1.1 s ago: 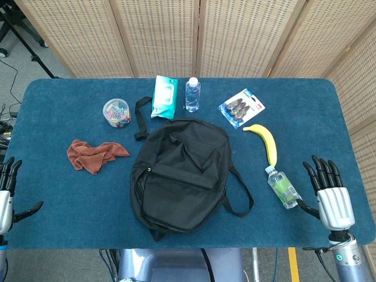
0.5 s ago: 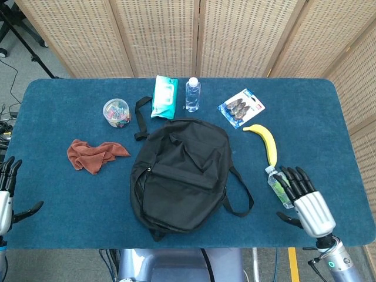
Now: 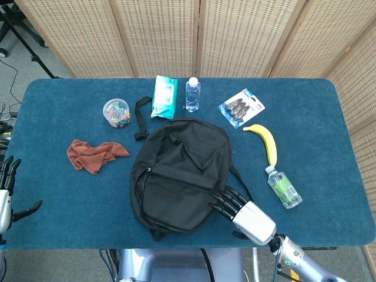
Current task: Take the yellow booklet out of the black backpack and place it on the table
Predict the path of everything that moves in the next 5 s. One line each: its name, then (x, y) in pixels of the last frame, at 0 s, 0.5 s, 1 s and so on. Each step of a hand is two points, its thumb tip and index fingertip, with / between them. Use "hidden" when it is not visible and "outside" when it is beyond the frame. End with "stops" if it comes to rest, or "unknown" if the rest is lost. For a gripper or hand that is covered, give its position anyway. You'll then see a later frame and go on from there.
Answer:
yellow and white booklet: hidden hidden hidden (176, 193) (175, 193) (175, 193) (175, 192) (175, 192) (175, 191) (175, 189) (176, 184)
left robot hand: (42, 201)/(21, 159) (41, 200)/(20, 159) (43, 200)/(23, 159) (62, 204)/(51, 162) (105, 214)/(112, 174) (131, 221)/(149, 184) (149, 221)/(173, 186) (165, 221)/(188, 191) (175, 213)/(193, 190) (180, 204)/(194, 189) (179, 198)/(190, 192)
right robot hand: (233, 233)/(209, 204) (203, 231)/(188, 209) (192, 219)/(185, 205) (179, 196)/(175, 184) (172, 172)/(168, 159) (165, 162)/(161, 147) (167, 161)/(164, 145) (170, 159)/(166, 143) (172, 158)/(168, 143) (176, 157)/(172, 142) (181, 155)/(178, 140)

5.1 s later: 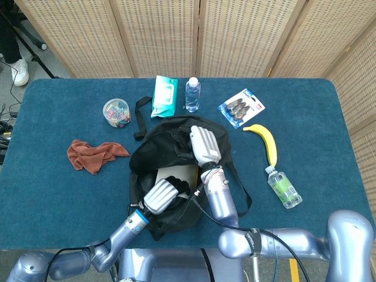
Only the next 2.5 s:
yellow and white booklet: (176, 183) (174, 175) (133, 174) (95, 159) (83, 155) (87, 150)
left robot hand: (179, 196)/(189, 192) (164, 189)/(172, 184) (120, 166)/(122, 157) (76, 146)/(80, 139) (69, 143)/(64, 118) (67, 148)/(52, 104)
right robot hand: (182, 154)/(179, 139) (200, 145)/(199, 130) (211, 142)/(211, 128) (212, 143)/(212, 128) (208, 147)/(208, 132) (208, 164)/(204, 144)

